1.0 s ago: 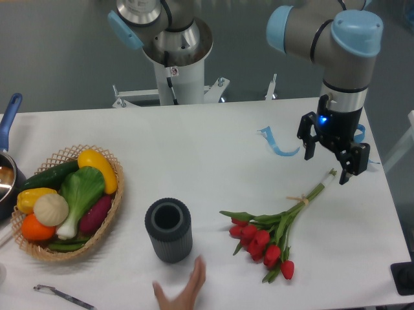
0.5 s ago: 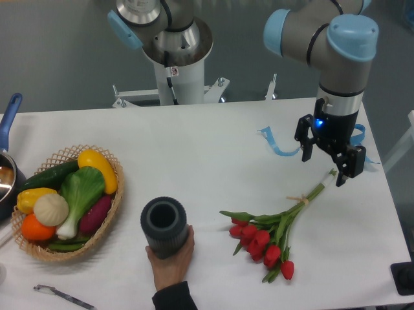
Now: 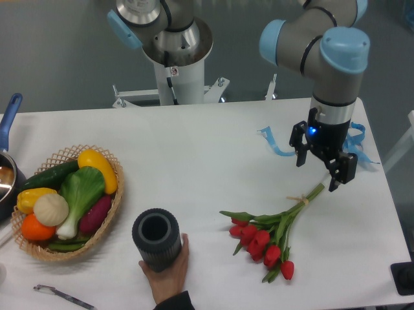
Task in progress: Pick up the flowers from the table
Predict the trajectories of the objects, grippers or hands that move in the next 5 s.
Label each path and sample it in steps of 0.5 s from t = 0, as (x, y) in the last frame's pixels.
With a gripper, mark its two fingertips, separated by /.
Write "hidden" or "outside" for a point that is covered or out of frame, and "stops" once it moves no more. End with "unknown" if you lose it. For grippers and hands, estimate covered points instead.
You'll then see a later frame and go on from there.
bunch of red tulips: (273, 230) (273, 230) (273, 230) (273, 230) (273, 230) (273, 230) (273, 230) (272, 229) (272, 231) (273, 235) (273, 240)
gripper: (332, 188)/(302, 166) (310, 203)/(282, 180) (301, 215)/(272, 194) (305, 220)/(276, 200) (308, 217)/(281, 196) (303, 217)/(279, 197) (305, 218)/(281, 198) (301, 217)/(283, 203) (297, 215)/(288, 208) (298, 217)/(291, 211) (304, 223)/(295, 217)

